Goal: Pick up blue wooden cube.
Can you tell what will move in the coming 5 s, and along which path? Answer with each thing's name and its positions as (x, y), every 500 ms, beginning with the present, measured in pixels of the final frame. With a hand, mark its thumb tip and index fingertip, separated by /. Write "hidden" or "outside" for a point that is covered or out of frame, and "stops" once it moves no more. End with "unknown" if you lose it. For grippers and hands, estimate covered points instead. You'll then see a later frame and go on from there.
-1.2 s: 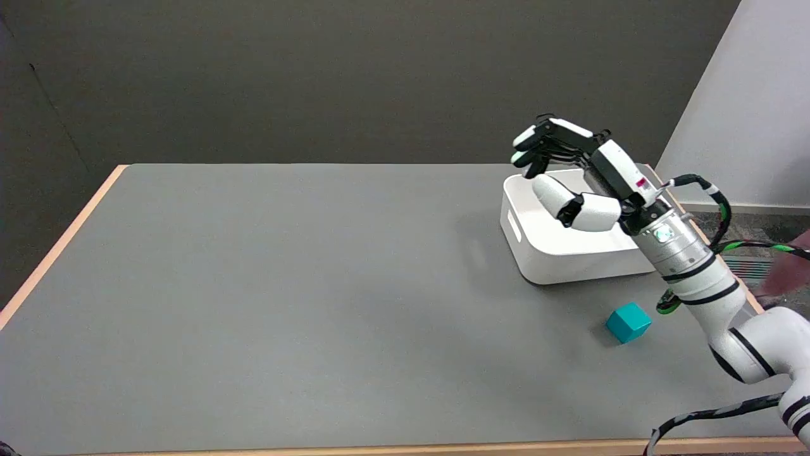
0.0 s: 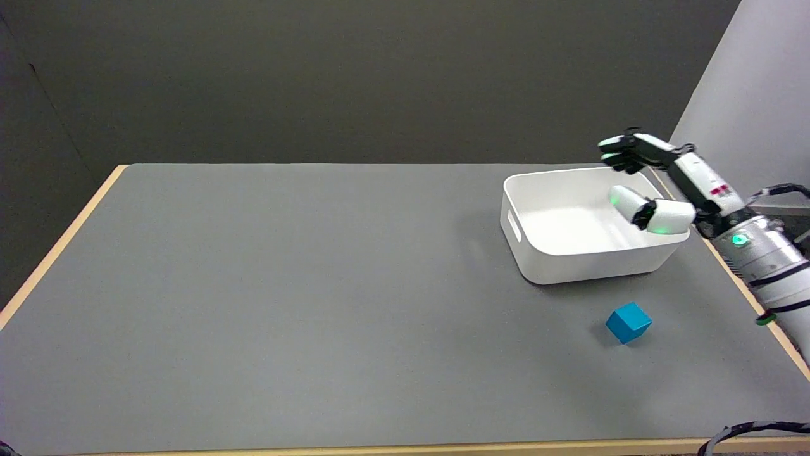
white and black robot hand: (614, 194)/(600, 146) (671, 182)/(664, 143) (677, 199)/(678, 181) (669, 239)/(673, 220) (654, 280)/(661, 252) (648, 297)/(657, 265) (642, 305)/(651, 273) (631, 312)/(639, 281) (620, 319)/(626, 289) stops

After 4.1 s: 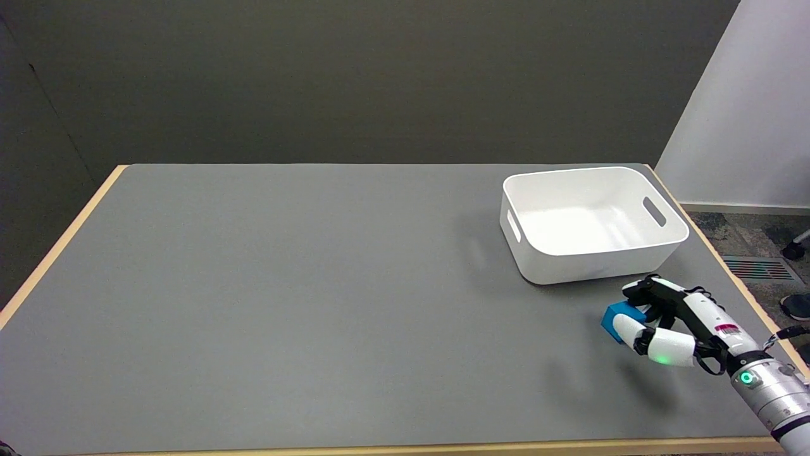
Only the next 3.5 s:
blue wooden cube: (624, 322) (625, 323) (626, 325) (626, 327) (626, 328) (624, 329) (630, 317) (642, 296)
white and black robot hand: (618, 320)/(624, 290) (620, 318)/(626, 288) (623, 316)/(629, 287) (625, 314)/(632, 285) (614, 322)/(621, 293) (609, 333)/(613, 298) (613, 326)/(619, 288) (621, 307)/(633, 271)

